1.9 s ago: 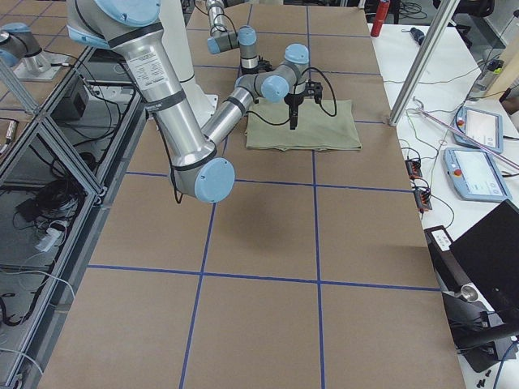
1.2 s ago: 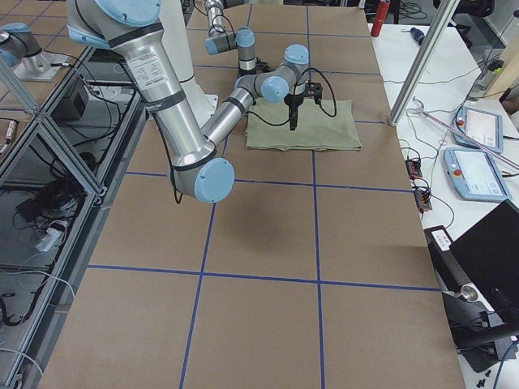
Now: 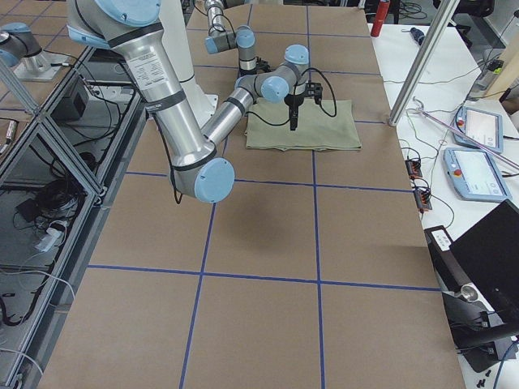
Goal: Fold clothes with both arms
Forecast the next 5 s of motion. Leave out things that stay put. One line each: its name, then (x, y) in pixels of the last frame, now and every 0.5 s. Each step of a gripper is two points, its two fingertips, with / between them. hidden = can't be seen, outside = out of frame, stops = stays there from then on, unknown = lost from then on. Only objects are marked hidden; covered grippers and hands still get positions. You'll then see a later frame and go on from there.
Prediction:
robot's left gripper: (249, 99)/(253, 104) (249, 99)/(253, 104) (251, 102)/(252, 102) (250, 95)/(250, 96) (249, 92)/(249, 93) (249, 92)/(249, 93) (247, 93)/(247, 94) (243, 95)/(243, 96) stops
robot's right gripper: (292, 114)/(292, 130) (292, 115)/(292, 131) (292, 115)/(292, 131) (287, 113)/(286, 129) (265, 111)/(260, 126) (252, 114)/(243, 127) (250, 120)/(238, 131) (250, 126)/(237, 136) (250, 128)/(236, 138) stops

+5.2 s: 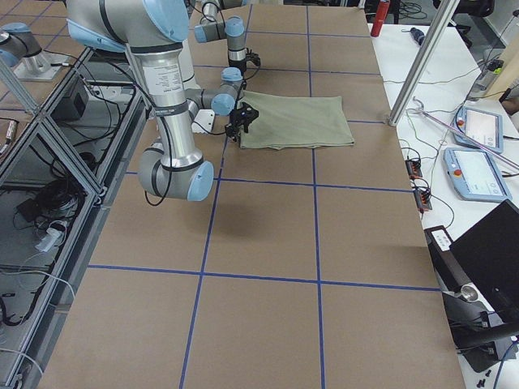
olive green shirt: (294, 121) (294, 121) (292, 121) (289, 119) (286, 118) (282, 117) (280, 116) (286, 118) (291, 118) (294, 119) (296, 119)
robot's left gripper: (241, 96)/(241, 97) (240, 96)/(241, 97) (240, 96)/(241, 97) (240, 96)/(240, 97) (238, 93)/(238, 93) (229, 81)/(230, 81) (234, 77)/(235, 78) (264, 79)/(265, 79) (286, 84)/(286, 85) (296, 84)/(297, 84) (311, 86)/(314, 88)
robot's right gripper: (246, 132)/(234, 141) (244, 135)/(236, 141) (241, 137)/(239, 138) (240, 132)/(240, 132) (239, 120)/(238, 120) (233, 107)/(233, 108) (241, 105)/(240, 105) (270, 109)/(269, 110) (294, 113)/(294, 113) (305, 115)/(304, 115) (317, 117)/(314, 120)

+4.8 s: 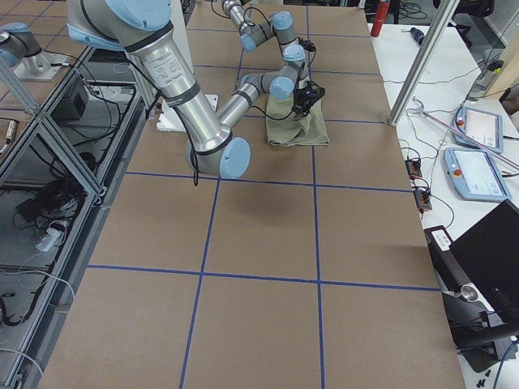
robot's left gripper: (301, 87)/(302, 87) (323, 77)/(330, 82) (328, 68)/(336, 75) (335, 42)/(339, 49) (332, 7)/(328, 17) outside/(308, 0) outside/(295, 3) outside/(288, 4) outside/(285, 0) stops
robot's right gripper: (308, 116)/(307, 116) (330, 119)/(320, 127) (334, 111)/(321, 124) (341, 114)/(332, 129) (351, 155)/(349, 175) (323, 212)/(328, 236) (298, 238)/(303, 265) (297, 239)/(297, 267) (293, 244)/(294, 273) (282, 259)/(284, 290) (274, 264)/(273, 296)

